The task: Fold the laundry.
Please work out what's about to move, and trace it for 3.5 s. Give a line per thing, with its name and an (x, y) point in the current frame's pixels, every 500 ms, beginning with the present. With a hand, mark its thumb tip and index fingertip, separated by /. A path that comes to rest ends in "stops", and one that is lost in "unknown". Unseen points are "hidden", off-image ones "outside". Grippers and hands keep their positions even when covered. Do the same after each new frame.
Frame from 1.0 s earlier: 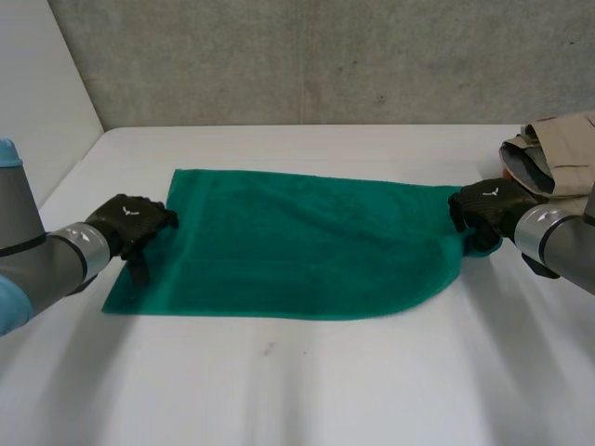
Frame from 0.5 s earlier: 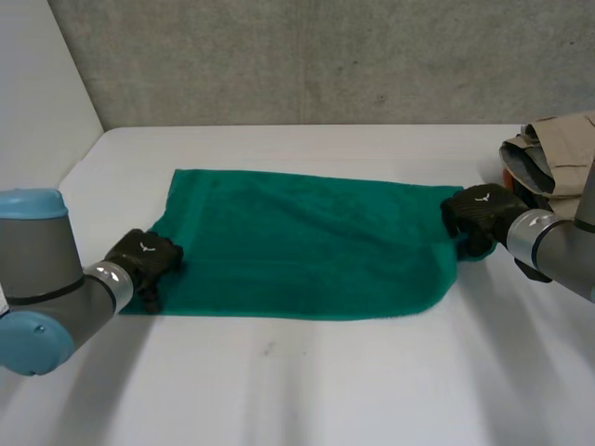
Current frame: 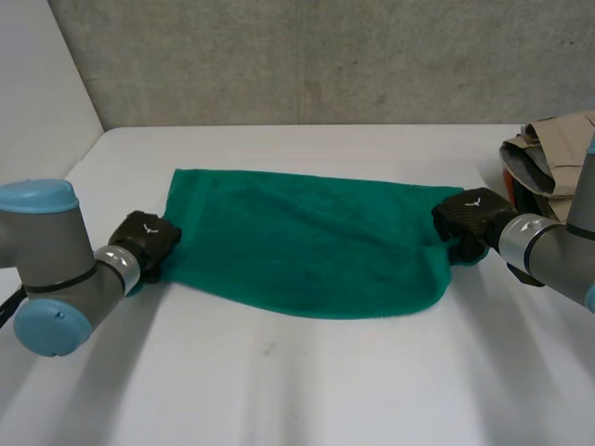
green towel: (302, 242) (311, 246) (303, 240) (295, 234) (293, 241) (310, 235) (305, 48) (297, 165)
left black robot hand: (152, 279)/(167, 257) (133, 241)/(142, 223) (134, 232)/(144, 215) (135, 224)/(145, 206) (132, 232)/(144, 215) (118, 292)/(136, 276) outside (136, 182)/(142, 169)
right black robot hand: (460, 257)/(446, 239) (476, 232)/(459, 219) (458, 240)/(441, 223) (441, 248)/(423, 227) (443, 266)/(421, 243) (506, 315)/(475, 296) outside (464, 178)/(451, 164)

